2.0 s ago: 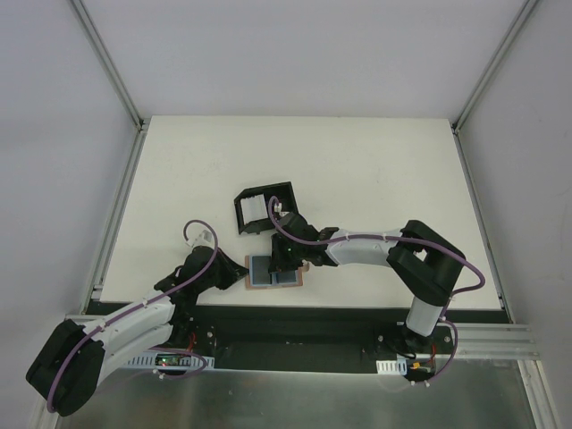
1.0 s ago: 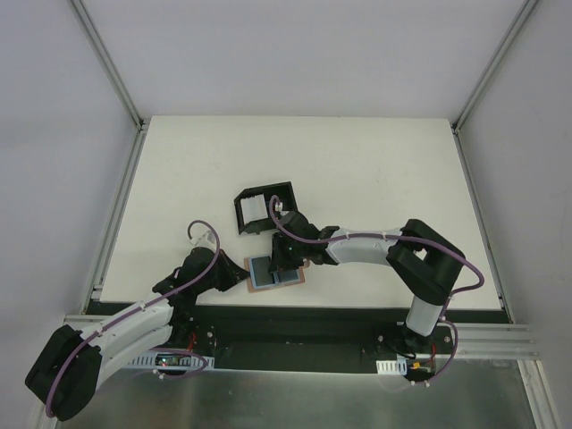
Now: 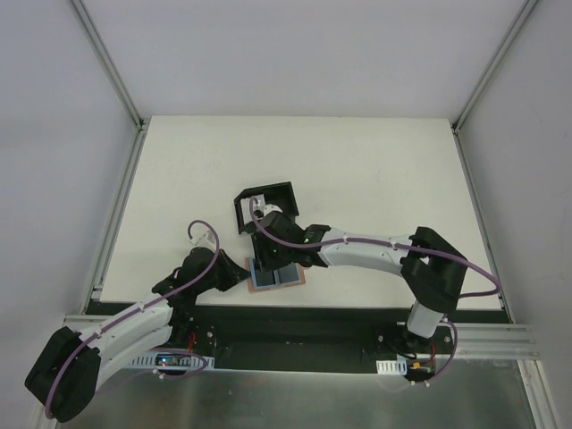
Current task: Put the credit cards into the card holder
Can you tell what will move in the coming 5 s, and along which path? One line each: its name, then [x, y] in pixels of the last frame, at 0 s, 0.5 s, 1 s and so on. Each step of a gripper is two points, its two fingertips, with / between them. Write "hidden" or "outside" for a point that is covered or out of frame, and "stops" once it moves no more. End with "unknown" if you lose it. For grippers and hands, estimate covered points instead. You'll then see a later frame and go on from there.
robot's right gripper: [257, 266]/[267, 262] [255, 269]/[266, 265] [255, 271]/[268, 267] [255, 273]/[268, 267] [262, 272]/[274, 266] [258, 272]/[271, 267] [256, 273]/[269, 267] [260, 273]/[273, 267] [266, 270]/[279, 265] [276, 265]/[289, 260] [291, 263]/[304, 258]

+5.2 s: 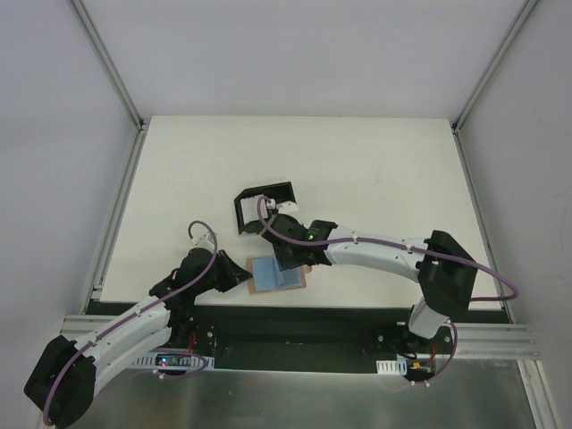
robot's right gripper: [283, 262]/[295, 258] [261, 276]/[271, 273] [275, 271]/[283, 269] [273, 271]/[281, 270] [272, 271]/[279, 270] [271, 271]/[279, 270] [271, 271]/[279, 270] [271, 271]/[279, 270] [271, 271]/[279, 270] [271, 271]/[279, 270] [268, 266]/[278, 264]

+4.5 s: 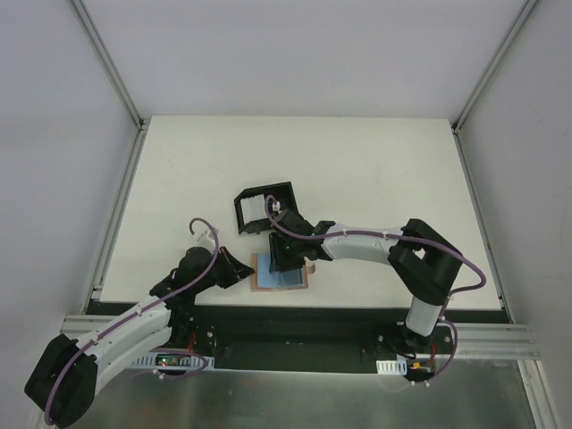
robot's right gripper: [271, 271]/[279, 270] [267, 265]/[278, 263] [262, 227]/[275, 225] [260, 206]/[274, 206] [256, 202]/[272, 203] [253, 211]/[268, 212] [254, 210]/[265, 211] [256, 206]/[264, 207] [260, 205]/[263, 205] [270, 201]/[270, 201] [277, 189]/[277, 189]

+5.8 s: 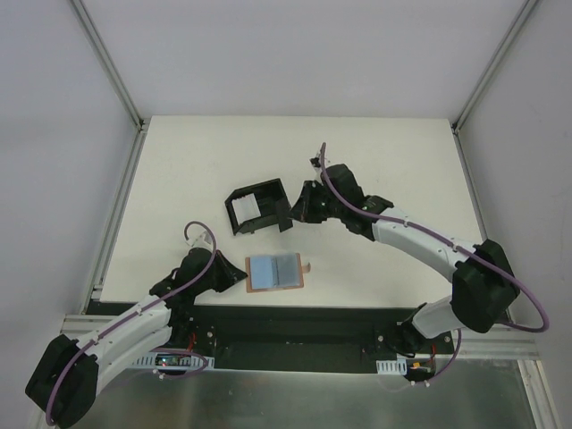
black credit card: [283, 215] [278, 252] [277, 265] [276, 268] [276, 270] [266, 271] [262, 272] [261, 273] [261, 273] [265, 270] [267, 267]
robot's left gripper: [246, 273]/[246, 273] [246, 273]/[246, 273] [246, 273]/[246, 273] [246, 273]/[246, 273] [246, 273]/[246, 273] [246, 273]/[246, 273] [246, 273]/[246, 273] [246, 273]/[246, 273] [246, 273]/[246, 273] [249, 268]/[249, 268] [256, 261]/[256, 261]
robot's right gripper: [288, 215]/[288, 215] [282, 259]/[282, 259] [281, 265]/[281, 265] [284, 270]/[284, 270] [280, 272]/[280, 272] [271, 273]/[271, 273] [272, 270]/[279, 271] [263, 274]/[270, 274] [277, 263]/[288, 262] [303, 271]/[316, 270] [310, 271]/[310, 271]

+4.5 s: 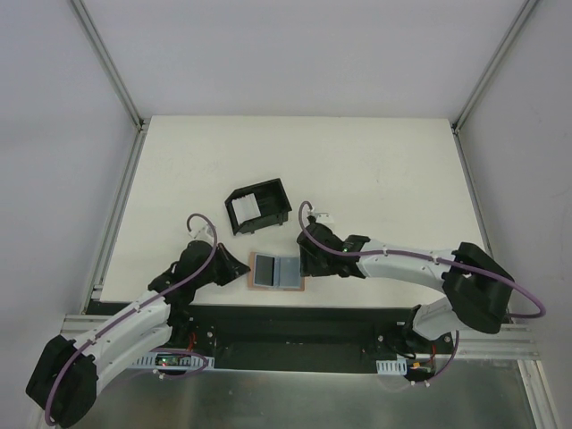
tan card holder with blue sleeves: [277, 272] [280, 269] [289, 269] stops
robot's left gripper: [249, 267]/[249, 267] [254, 261]/[254, 261] [283, 265]/[284, 265] [287, 270]/[290, 270] [287, 270]/[290, 269] [274, 270]/[285, 269] [274, 269]/[286, 268] [278, 269]/[284, 268] stops
robot's right gripper: [302, 270]/[315, 269] [310, 271]/[311, 271] [311, 271]/[312, 271] [308, 270]/[309, 270] [300, 269]/[303, 269] [290, 268]/[297, 268] [289, 268]/[296, 268] [289, 260]/[296, 260] [310, 256]/[314, 256] [311, 265]/[313, 265] [305, 266]/[307, 266]

